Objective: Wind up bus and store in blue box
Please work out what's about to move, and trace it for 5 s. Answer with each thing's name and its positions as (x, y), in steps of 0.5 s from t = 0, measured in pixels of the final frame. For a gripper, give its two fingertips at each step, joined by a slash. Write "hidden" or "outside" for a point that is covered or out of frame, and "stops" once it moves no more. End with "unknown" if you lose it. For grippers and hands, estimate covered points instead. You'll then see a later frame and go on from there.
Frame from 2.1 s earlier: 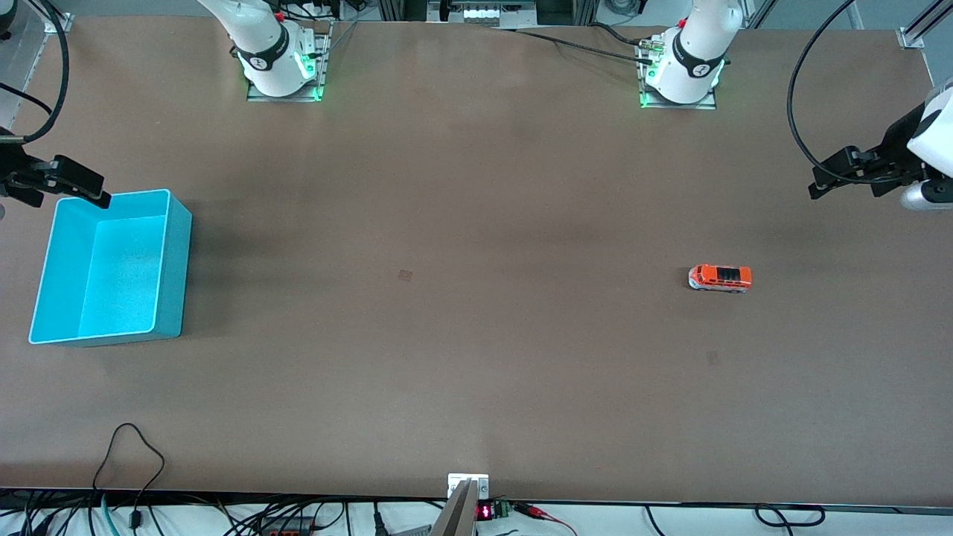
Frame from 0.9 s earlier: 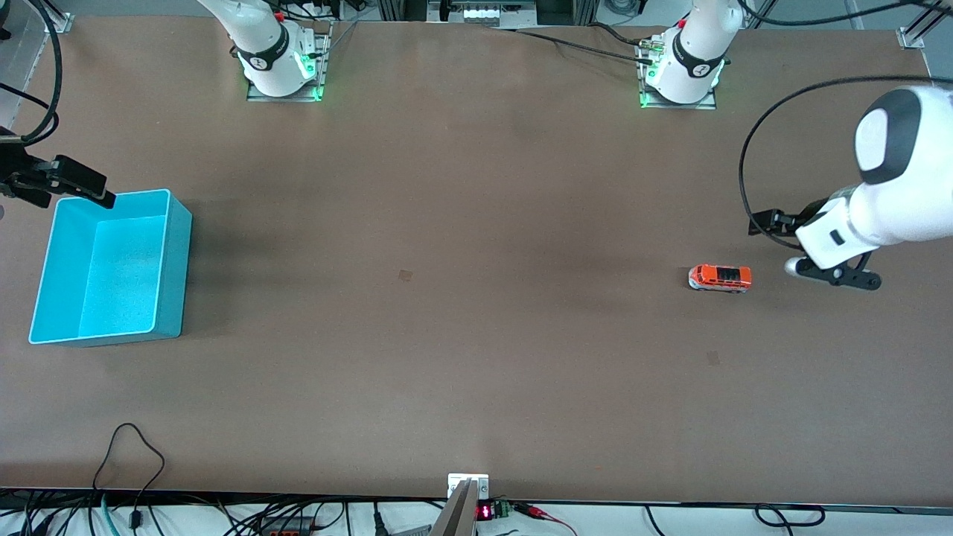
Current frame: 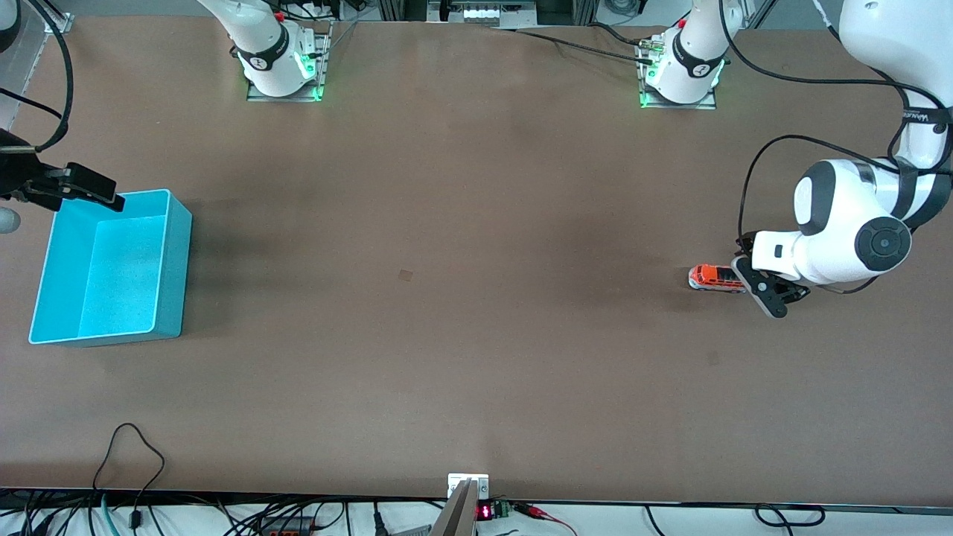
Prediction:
orange toy bus: (719, 278) (719, 278) (719, 278) (719, 278) (720, 279) (722, 280) (730, 281) (738, 281) (762, 280) (786, 278) (785, 275)
robot's left gripper: (739, 253)/(765, 287) (733, 261)/(746, 299) (722, 262)/(730, 300) (715, 261)/(720, 298) (715, 271)/(717, 291) (715, 271)/(717, 291) (716, 271)/(718, 291) (727, 270)/(731, 291) (760, 268)/(764, 289) (785, 267)/(788, 288) (781, 258)/(785, 289)
robot's right gripper: (61, 205)/(118, 206) (72, 205)/(127, 206) (59, 204)/(118, 206) (64, 204)/(123, 206) (84, 183)/(139, 185) (93, 173)/(147, 175) stops

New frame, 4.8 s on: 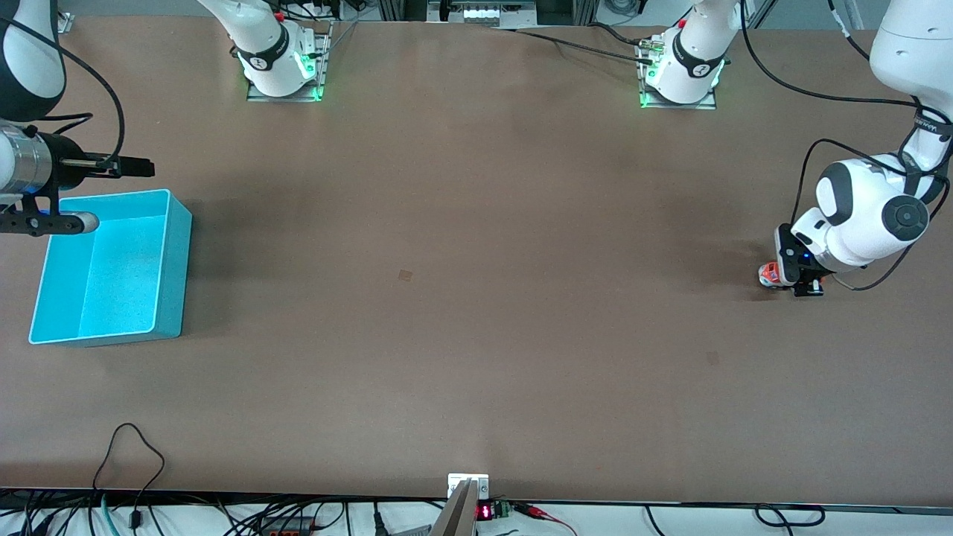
orange toy bus: (789, 275) (775, 274) (695, 272) (582, 269) (431, 266) (319, 263) (266, 262) (214, 261) stops
robot's left gripper: (783, 263)/(787, 287) (789, 254)/(790, 294) (789, 249)/(788, 291) (769, 265)/(778, 309) (760, 275)/(791, 315) (779, 289)/(826, 320) (818, 289)/(877, 305) (831, 272)/(887, 274) (832, 241)/(888, 239) (821, 232)/(876, 230) (818, 225)/(873, 222)

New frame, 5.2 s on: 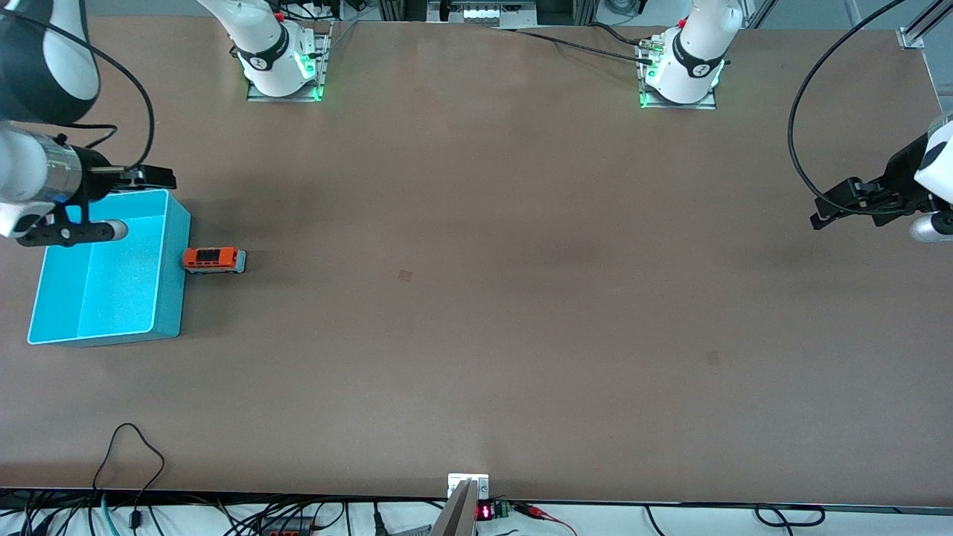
robot's right gripper: (118, 186)/(171, 183) (140, 213)/(185, 199) (148, 231)/(183, 204) (156, 257)/(180, 220) (171, 270)/(186, 231) (187, 276)/(197, 237) (202, 277)/(211, 240) (205, 278)/(214, 241) (211, 277)/(219, 240) (216, 271)/(221, 249) (219, 271)/(225, 250)

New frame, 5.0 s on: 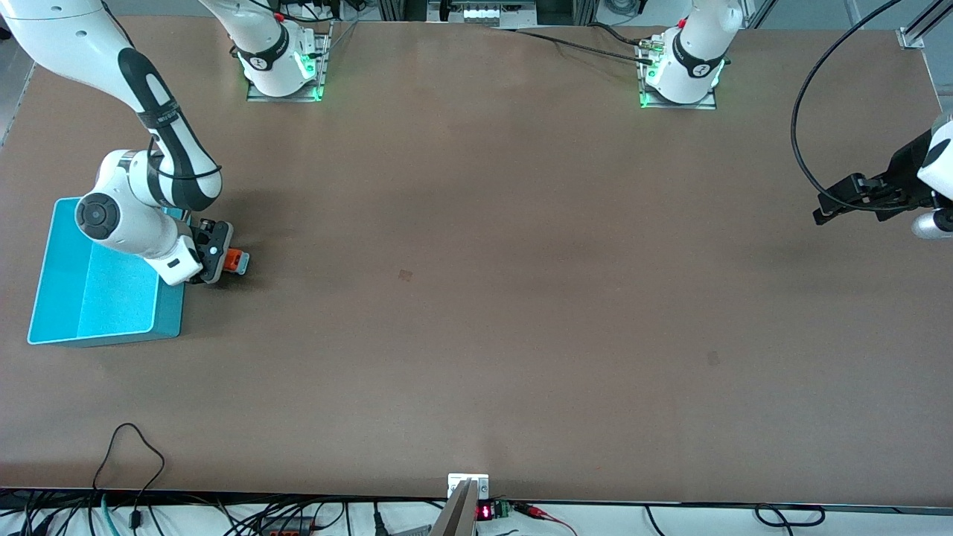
orange toy bus: (219, 259) (231, 257) (182, 255) (121, 254) (98, 255) (101, 256) (110, 255) (113, 256) stops
robot's right gripper: (218, 270)/(224, 250) (237, 267)/(250, 248) (175, 264)/(197, 249) (103, 258)/(129, 251) (92, 263)/(118, 259) (91, 260)/(115, 260) (103, 259)/(127, 259) (104, 259)/(127, 259) (100, 258)/(133, 258) (72, 264)/(116, 263) (47, 244)/(99, 234)

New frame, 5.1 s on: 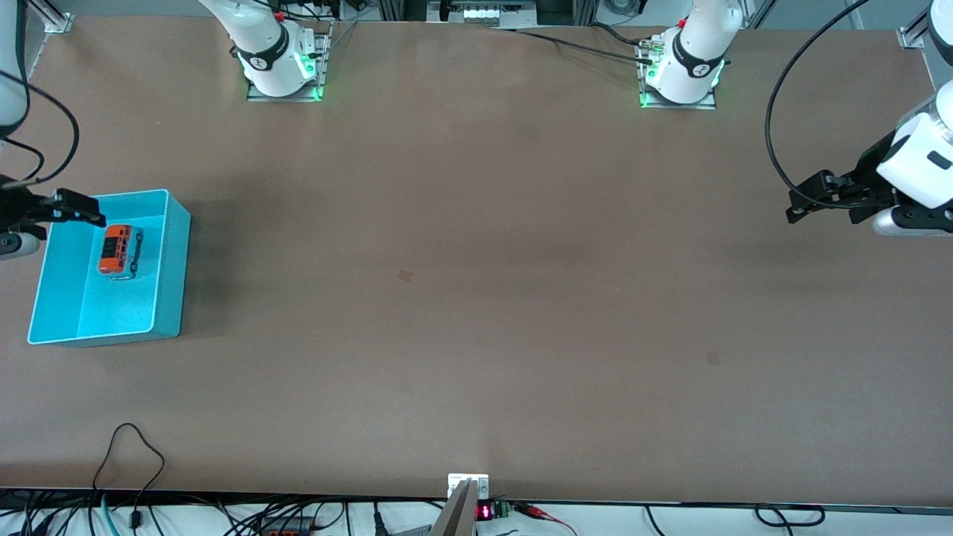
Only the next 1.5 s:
robot's left gripper: (792, 217)/(849, 218) (799, 218)/(856, 219) (809, 224)/(867, 223) (814, 224)/(871, 222)
robot's right gripper: (47, 234)/(101, 223) (48, 210)/(107, 202) (77, 205)/(135, 199) (83, 205)/(141, 199)

